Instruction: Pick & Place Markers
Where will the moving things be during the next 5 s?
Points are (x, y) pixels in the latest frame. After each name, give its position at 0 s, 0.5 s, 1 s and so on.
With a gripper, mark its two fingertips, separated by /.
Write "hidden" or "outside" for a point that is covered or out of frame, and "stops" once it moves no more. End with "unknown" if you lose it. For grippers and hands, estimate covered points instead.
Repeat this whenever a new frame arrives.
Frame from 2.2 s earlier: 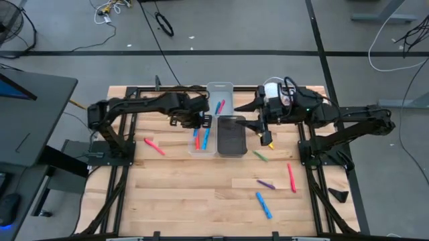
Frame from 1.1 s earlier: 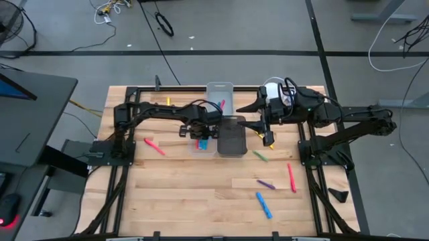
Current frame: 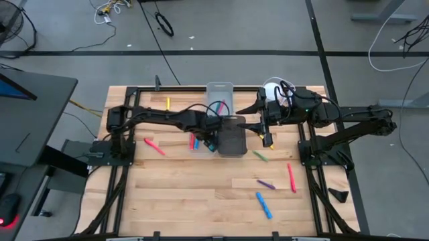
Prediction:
robot's left gripper: (205, 135)/(211, 140) (217, 140)/(218, 148) (202, 136)/(202, 144) (187, 131)/(186, 140) (187, 135)/(186, 144) (187, 138)/(185, 147) (186, 141)/(184, 150) stops
robot's right gripper: (237, 125)/(236, 113) (237, 125)/(236, 114) (237, 125)/(236, 115) (233, 130)/(233, 122) (242, 157)/(244, 155) (262, 211)/(265, 210) (270, 222)/(273, 221) (272, 215)/(276, 213) (267, 218)/(274, 214) (265, 216)/(271, 213) (265, 215)/(271, 211)

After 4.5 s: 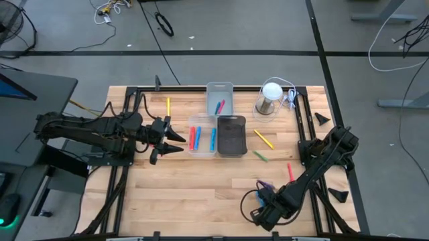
blue marker: (263, 206) (264, 204) (265, 203) (265, 202) (268, 186) (254, 161) (234, 141) (219, 135) (207, 130) (204, 130) (203, 125)
robot's left gripper: (186, 141)/(184, 150) (186, 142)/(184, 150) (186, 143)/(183, 151) (186, 143)/(183, 151) (186, 142)/(184, 150) (186, 142)/(184, 150) (186, 140)/(184, 149) (187, 134)/(186, 142) (197, 127)/(196, 136) (210, 120)/(210, 129) (210, 121)/(210, 124)
robot's right gripper: (265, 216)/(271, 213) (265, 215)/(271, 211) (268, 213)/(271, 211) (267, 206)/(269, 205) (270, 196)/(272, 195) (256, 167)/(257, 165) (229, 141)/(230, 139) (214, 133)/(214, 131) (204, 133)/(204, 131) (202, 133)/(203, 131) (203, 135)/(203, 127)

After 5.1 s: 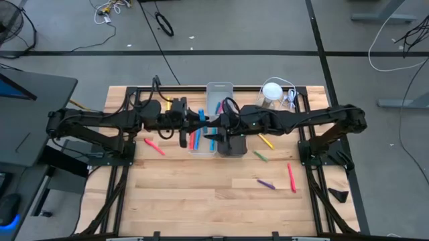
blue marker: (203, 124) (196, 113) (196, 116) (199, 122) (201, 129) (204, 132) (206, 135) (208, 137) stops
robot's left gripper: (210, 119)/(210, 122) (202, 108)/(204, 109) (187, 122)/(189, 121) (195, 129)/(198, 129) (202, 129)/(204, 129) (204, 135)/(206, 135) (203, 136)/(211, 136) (204, 134)/(212, 134) (196, 130)/(204, 130) (185, 126)/(194, 126) (174, 127)/(182, 127)
robot's right gripper: (205, 136)/(206, 126) (228, 128)/(228, 116) (230, 126)/(231, 114) (232, 126)/(232, 113) (236, 125)/(236, 112) stops

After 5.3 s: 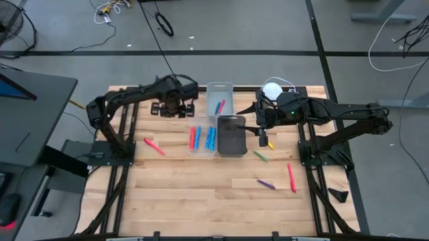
thin yellow marker: (168, 108) (168, 108) (168, 108) (168, 108) (169, 108) (170, 108) (173, 103) (177, 95) (185, 92) (189, 90) (207, 101)
robot's left gripper: (171, 118)/(179, 119) (162, 100)/(170, 100) (161, 96)/(169, 97) (165, 110)/(172, 110) (168, 117)/(175, 116) (170, 117)/(171, 117) (174, 113)/(175, 113) (176, 105)/(177, 105) (179, 108)/(179, 109) (191, 102)/(191, 103) (205, 114)/(205, 115)
robot's right gripper: (238, 126)/(237, 114) (238, 123)/(238, 110) (237, 122)/(238, 109) (237, 122)/(237, 110) (235, 123)/(236, 111) (235, 123)/(235, 111) (234, 123)/(235, 111) (232, 121)/(233, 108) (232, 120)/(233, 109) (225, 111)/(227, 100) (220, 112)/(222, 102)

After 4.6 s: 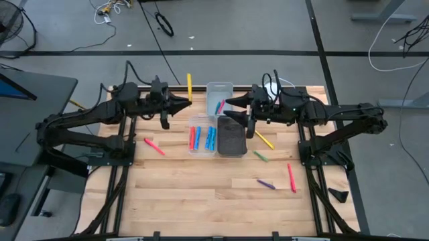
thin yellow marker: (190, 90) (211, 104) (221, 108) (227, 108) (230, 109) (237, 114) (238, 127) (239, 141) stops
robot's left gripper: (192, 102)/(192, 103) (210, 115)/(210, 116) (226, 117)/(226, 118) (226, 117)/(226, 118) (221, 115)/(221, 122) (207, 113)/(208, 120) (206, 113)/(207, 120) (206, 119)/(206, 126) (203, 122)/(203, 129) stops
robot's right gripper: (224, 111)/(226, 101) (220, 112)/(221, 102) (219, 114)/(220, 105) (222, 113)/(222, 111) (226, 113)/(226, 112) (234, 116)/(235, 115) (250, 130)/(250, 130) (238, 140)/(239, 140) (237, 137)/(238, 137) (237, 140)/(238, 140) (235, 140)/(240, 140)

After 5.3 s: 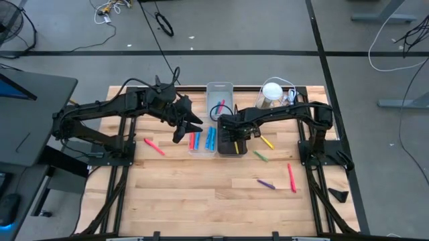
thin pink marker: (154, 147) (154, 147) (154, 147) (154, 147) (154, 147) (154, 147) (154, 147) (154, 147) (155, 146) (161, 143) (170, 139)
robot's left gripper: (203, 124)/(202, 130) (204, 121)/(204, 128) (203, 112)/(205, 118) (191, 115)/(197, 117) (155, 128)/(163, 128) (143, 144)/(150, 143) (154, 152)/(160, 149) (154, 151)/(160, 147) (158, 150)/(160, 149) (163, 148)/(164, 148) (171, 144)/(172, 144)
robot's right gripper: (235, 139)/(240, 139) (221, 126)/(224, 123) (209, 121)/(209, 117) (211, 130)/(209, 125) (211, 130)/(209, 125) (211, 130)/(209, 125) (212, 132)/(210, 126) (212, 132)/(210, 127) (213, 133)/(211, 127) (213, 132)/(211, 127) (210, 127)/(208, 122)

